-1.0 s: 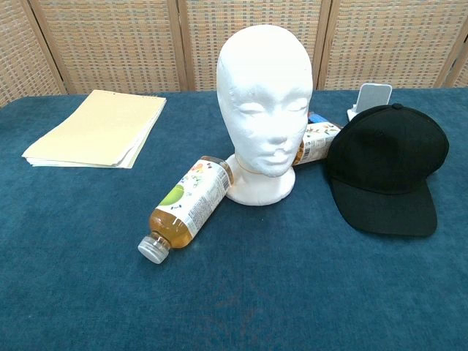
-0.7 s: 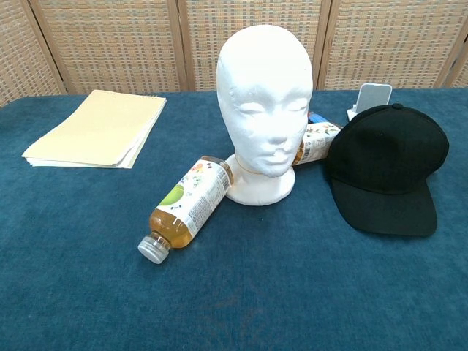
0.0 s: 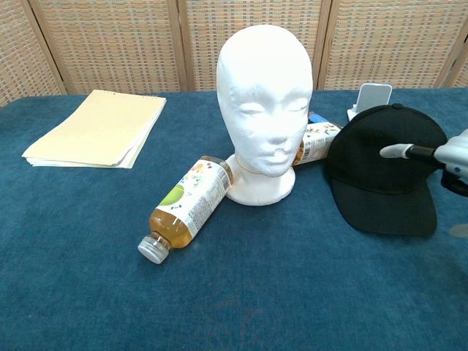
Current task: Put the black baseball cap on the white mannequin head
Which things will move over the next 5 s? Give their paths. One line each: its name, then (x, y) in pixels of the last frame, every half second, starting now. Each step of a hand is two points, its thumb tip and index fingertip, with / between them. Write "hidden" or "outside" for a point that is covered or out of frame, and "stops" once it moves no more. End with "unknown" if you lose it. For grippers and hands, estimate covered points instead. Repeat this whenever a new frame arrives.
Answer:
black baseball cap: (386, 168) (386, 168) (385, 168) (384, 156) (376, 134) (371, 122) (370, 118) (384, 107) (418, 64) (433, 20) hidden
five-fingered robot hand: (450, 231)/(382, 153) (414, 253)/(363, 199) (397, 245)/(365, 205) (402, 224)/(377, 193) (403, 190)/(376, 155) (409, 163)/(379, 129) (405, 158)/(380, 137) (421, 139)/(403, 120) (464, 102)/(448, 80) outside outside

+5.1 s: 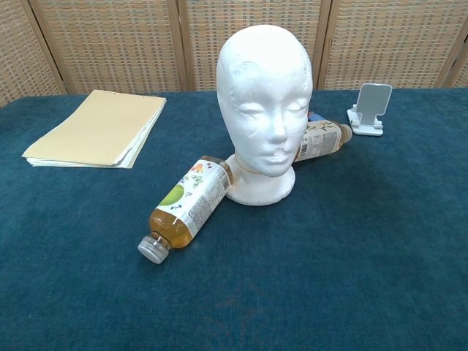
black baseball cap: hidden hidden (262, 1) (252, 18) (253, 31) (259, 46) (267, 54) (278, 55) (289, 54) (282, 61) (282, 61)
five-fingered robot hand: outside outside (331, 12)/(311, 0) (308, 37)/(286, 17) (300, 56)/(278, 33) (301, 78)/(280, 55) (307, 87)/(285, 65) (319, 82)/(292, 51) (335, 69)/(294, 12) (375, 93)/(331, 0) (417, 72)/(388, 0)

